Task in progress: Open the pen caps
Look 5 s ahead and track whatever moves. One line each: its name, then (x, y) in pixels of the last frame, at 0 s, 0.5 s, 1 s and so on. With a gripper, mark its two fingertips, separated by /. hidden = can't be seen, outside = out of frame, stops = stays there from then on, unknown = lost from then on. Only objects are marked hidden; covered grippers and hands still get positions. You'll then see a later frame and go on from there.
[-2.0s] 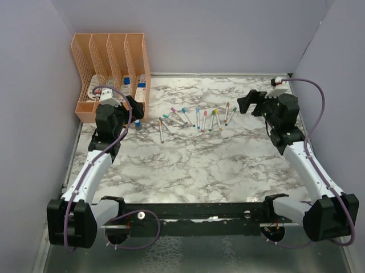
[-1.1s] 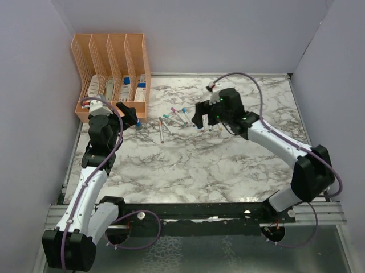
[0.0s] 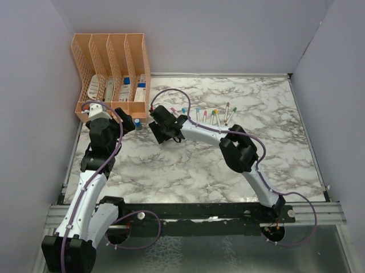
white pen body with orange tip: hidden hidden hidden hidden (182, 124) (183, 126) (183, 126) (184, 126) (188, 131) (194, 134) (200, 143)
robot's left gripper: (111, 124)/(130, 116) (110, 124)/(129, 116) (113, 127)/(131, 119) (136, 122)/(147, 114) (160, 115)/(168, 108) (176, 113)/(182, 109) (179, 113)/(183, 111) (183, 113)/(183, 113) (187, 117)/(187, 116) (190, 119)/(191, 119) (194, 115)/(195, 115)
robot's right gripper: (158, 140)/(167, 135) (160, 139)/(163, 137) (170, 146)/(171, 145) (181, 138)/(182, 138) (185, 132)/(186, 132) (186, 132)/(187, 131) (186, 132)/(187, 131) (187, 132)/(187, 131) (183, 133)/(193, 127) (187, 128)/(189, 128) (191, 128)/(193, 127)

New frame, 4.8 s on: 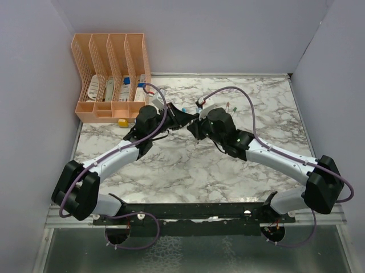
white pen body with orange tip: (196, 133) (205, 158) (206, 159) hidden hidden (212, 157) stops
robot's left gripper: (191, 115)/(192, 115) (175, 95)/(175, 94) (173, 124)/(175, 124) (185, 144)/(187, 144) (193, 152)/(194, 152) (190, 153)/(196, 152) (182, 148)/(195, 146) (145, 138)/(162, 130) (133, 142)/(149, 132) (130, 144)/(146, 133) (140, 145)/(156, 135)
robot's right gripper: (188, 127)/(189, 127) (198, 152)/(199, 151) (200, 153)/(201, 153) (208, 149)/(209, 149) (210, 152)/(212, 151) (207, 153)/(211, 152) (204, 149)/(213, 147) (179, 128)/(190, 123) (163, 134)/(171, 128) (164, 132)/(168, 129) (182, 144)/(182, 144)

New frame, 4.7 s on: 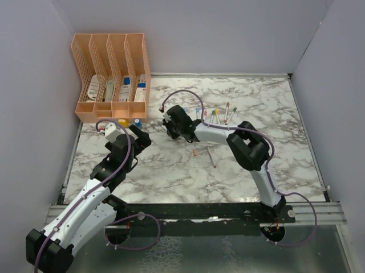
white pen body with grey tip: hidden hidden hidden (186, 133) hidden hidden hidden (199, 142) hidden (223, 151) (222, 153)
robot's left gripper: (131, 144)/(147, 133) (150, 142)/(165, 133) (169, 125)/(181, 117) (182, 126)/(191, 120) (187, 124)/(190, 122) (189, 123)/(190, 123) (196, 128)/(197, 127) (195, 126)/(196, 125) (180, 108)/(181, 108) (187, 138)/(189, 137) (186, 148)/(188, 147)
robot's right gripper: (169, 134)/(170, 133) (188, 146)/(189, 146) (191, 139)/(191, 139) (191, 138)/(192, 137) (192, 138)/(192, 137) (187, 141)/(197, 135) (190, 139)/(193, 137) (193, 138)/(194, 137) (205, 152)/(206, 151) (222, 147)/(223, 146) (221, 149)/(222, 149)

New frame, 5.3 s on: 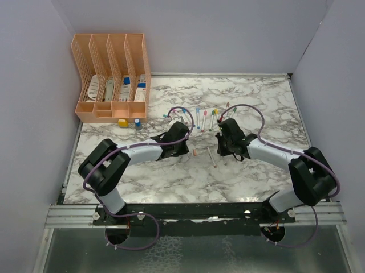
white pen body with teal tip: (175, 121) (175, 121) (175, 121) (175, 121) (175, 121) (175, 121) hidden hidden hidden (175, 127) (183, 122)
teal pen cap: (166, 116) (166, 116) (166, 116) (166, 116) (166, 116) (166, 116) hidden (166, 116) (166, 117) (167, 121) (176, 116)
robot's left gripper: (186, 150)/(187, 149) (186, 151)/(187, 150) (184, 151)/(189, 151) (178, 149)/(189, 148) (161, 144)/(180, 139) (146, 144)/(163, 136) (139, 146)/(155, 138) (135, 147)/(151, 138) (134, 147)/(150, 138) (133, 147)/(149, 138) (144, 141)/(161, 133)
robot's right gripper: (220, 151)/(221, 150) (219, 154)/(221, 154) (218, 155)/(221, 154) (217, 154)/(221, 154) (203, 131)/(216, 128) (178, 117)/(188, 111) (166, 120)/(173, 114) (166, 124)/(172, 119) (167, 125)/(172, 121) (174, 130)/(175, 129) (184, 131)/(185, 131)

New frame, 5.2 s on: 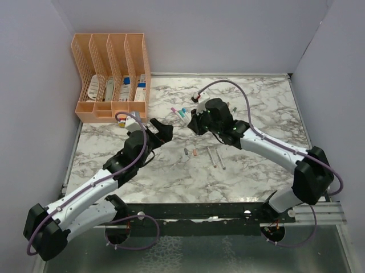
white pen body with teal tip: (187, 120) (199, 131) (200, 132) (201, 133) (201, 133) (201, 133) (202, 135) (205, 139) (206, 143) (207, 146) (217, 152)
teal pen cap: (181, 113) (193, 123) (195, 124) (195, 125) hidden hidden hidden hidden hidden (196, 125) hidden
robot's left gripper: (155, 133)/(171, 126) (181, 121)/(193, 115) (192, 121)/(200, 117) (195, 122)/(201, 119) (197, 123)/(200, 120) (198, 122)/(200, 121) (200, 122)/(201, 122) (203, 126)/(204, 125) (203, 126)/(204, 126) (199, 124)/(200, 124) (176, 113)/(177, 113)
robot's right gripper: (189, 125)/(190, 125) (201, 134)/(202, 133) (202, 136)/(203, 135) (201, 135)/(202, 135) (201, 136)/(202, 135) (201, 136)/(202, 135) (196, 138)/(206, 132) (195, 135)/(202, 131) (199, 134)/(200, 133) (198, 135)/(199, 134) (211, 144)/(213, 143)

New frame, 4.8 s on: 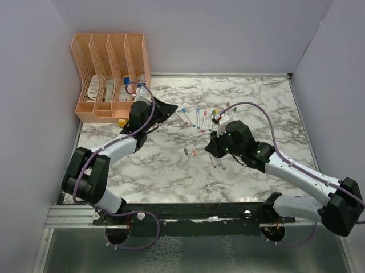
white pen body with teal tip: (215, 154) (221, 149) (228, 144) (228, 149) (228, 153) (228, 158) stops
robot's left gripper: (176, 107)/(177, 106) (176, 130)/(178, 130) (181, 146)/(182, 145) (179, 150)/(180, 150) (177, 150)/(183, 149) (174, 144)/(181, 142) (167, 138)/(176, 135) (154, 139)/(170, 132) (151, 141)/(165, 136) (147, 141)/(161, 134) (146, 141)/(160, 134)
robot's right gripper: (207, 147)/(208, 147) (221, 137)/(223, 137) (224, 137)/(226, 136) (226, 140)/(227, 139) (224, 143)/(226, 143) (224, 151)/(226, 150) (221, 147)/(229, 146) (191, 108)/(203, 103) (178, 111)/(187, 106) (174, 115)/(182, 110) (173, 119)/(181, 114)

